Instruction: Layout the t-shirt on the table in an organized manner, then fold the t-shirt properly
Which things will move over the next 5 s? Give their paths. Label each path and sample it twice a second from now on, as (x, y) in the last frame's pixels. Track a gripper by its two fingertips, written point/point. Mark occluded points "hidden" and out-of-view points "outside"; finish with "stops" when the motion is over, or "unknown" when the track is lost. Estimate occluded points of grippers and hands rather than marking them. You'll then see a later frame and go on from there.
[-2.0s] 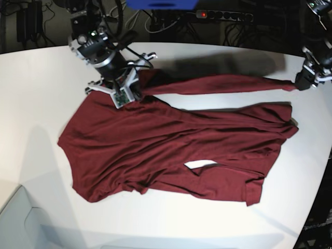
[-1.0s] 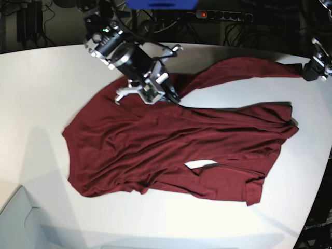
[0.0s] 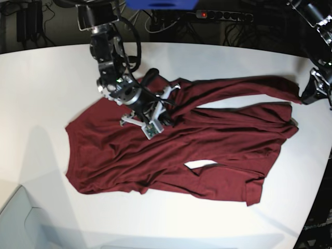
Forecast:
robot's left gripper: (305, 105)/(305, 105) (304, 107)/(304, 107) (305, 116)/(305, 116) (290, 101)/(291, 105) (265, 88)/(267, 96) (274, 87)/(274, 95) (281, 83)/(279, 91) (288, 84)/(286, 92) (283, 91)/(283, 91) (304, 95)/(303, 96) (316, 98)/(315, 98)
robot's right gripper: (171, 124)/(170, 124) (163, 132)/(162, 133) (157, 138)/(156, 139) (161, 140)/(156, 142) (159, 131)/(146, 137) (153, 125)/(140, 130) (148, 124)/(135, 130) (147, 125)/(134, 130) (133, 122)/(120, 126) (129, 112)/(116, 117) (130, 102)/(117, 107)

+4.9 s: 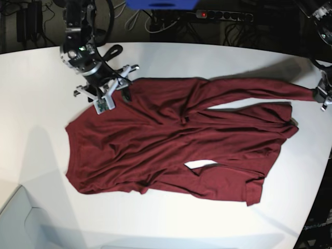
dark red long-sleeved t-shirt: (180, 137) (181, 136) (180, 135) (180, 135) (180, 135) (180, 135) (180, 135) (178, 134) (173, 131) (170, 129) (170, 129)
robot's left gripper: (318, 100)/(318, 101) (315, 90)/(315, 90) (309, 86)/(309, 86) (302, 91)/(302, 91) (300, 88)/(299, 93) (313, 91)/(312, 96) (322, 93)/(321, 99) (329, 103)/(329, 109) (331, 117)/outside (324, 125)/(324, 131) (316, 116)/(315, 138)
robot's right gripper: (130, 102)/(116, 107) (132, 99)/(120, 104) (119, 86)/(106, 91) (103, 78)/(90, 83) (112, 93)/(96, 99) (126, 95)/(110, 102) (129, 98)/(116, 104) (119, 83)/(109, 88) (92, 82)/(82, 86) (93, 83)/(82, 88) (96, 87)/(84, 92)

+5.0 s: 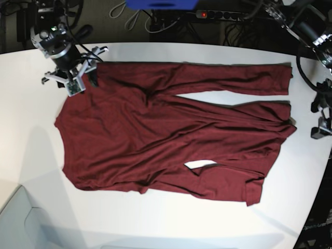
robot's left gripper: (316, 116)/(315, 138) (302, 123)/(299, 139) (299, 123)/(296, 133) (300, 125)/(297, 135) (301, 132)/(300, 136) (301, 134)/(301, 134) (306, 129)/(302, 140) (301, 127)/(297, 137) (298, 135)/(297, 136) (297, 147)/(297, 147) (301, 136)/(293, 149)

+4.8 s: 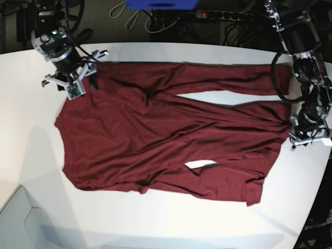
dark red long-sleeved t-shirt: (170, 129) (170, 129) (170, 129) (171, 129) (172, 128) (173, 127) (173, 127) (173, 127) (173, 127) (178, 126) (183, 126)
robot's left gripper: (298, 141)/(295, 146) (296, 128)/(289, 141) (293, 136)/(292, 136) (301, 149)/(300, 150) (319, 101)/(319, 102) (307, 85)/(307, 87) (320, 100)/(321, 109) (281, 169)/(281, 169) (268, 168)/(268, 168) (295, 155)/(295, 155) (287, 159)/(287, 159)
robot's right gripper: (96, 90)/(85, 95) (96, 90)/(84, 95) (96, 90)/(84, 95) (96, 91)/(84, 96) (97, 91)/(85, 96) (97, 91)/(85, 96) (94, 103)/(82, 108) (93, 115)/(81, 120) (91, 117)/(78, 122) (87, 138)/(75, 143) (130, 168)/(120, 172)

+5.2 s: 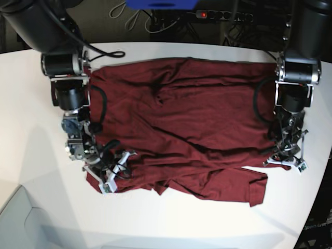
dark red long-sleeved t-shirt: (184, 126) (177, 127) (169, 129) (168, 129) (167, 130) (167, 130) (164, 132) (165, 131) stops
robot's left gripper: (285, 161)/(285, 161) (285, 178)/(285, 178) (265, 179)/(265, 179) (268, 161)/(268, 161) (274, 181)/(274, 181) (253, 174)/(252, 174) (259, 140)/(259, 140) (268, 151)/(268, 151) (262, 162)/(262, 162) (252, 121)/(252, 121) (269, 100)/(269, 100)
robot's right gripper: (130, 175)/(120, 178) (89, 167)/(87, 167) (70, 169)/(69, 169) (86, 157)/(84, 157) (95, 124)/(94, 125) (85, 142)/(84, 142) (79, 147)/(78, 147) (82, 123)/(81, 123) (81, 106)/(80, 107) (63, 101)/(62, 101) (69, 108)/(68, 108)

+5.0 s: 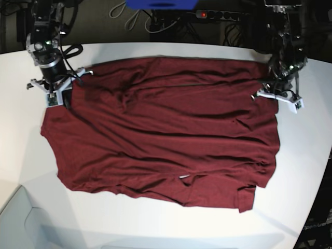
robot's left gripper: (269, 100)/(269, 100) (274, 93)/(274, 94) (285, 90)/(285, 90) (288, 98)/(287, 98) (300, 105)/(296, 107) (301, 87)/(288, 96) (288, 61)/(275, 68) (291, 59)/(279, 67) (289, 62)/(278, 69) (284, 69)/(283, 70) (284, 71)/(284, 72)
robot's right gripper: (69, 108)/(68, 108) (73, 100)/(71, 100) (75, 90)/(74, 90) (85, 85)/(83, 85) (78, 93)/(77, 93) (76, 93)/(62, 94) (90, 85)/(70, 87) (90, 83)/(69, 86) (90, 83)/(70, 85) (108, 71)/(89, 76) (115, 68)/(96, 73)

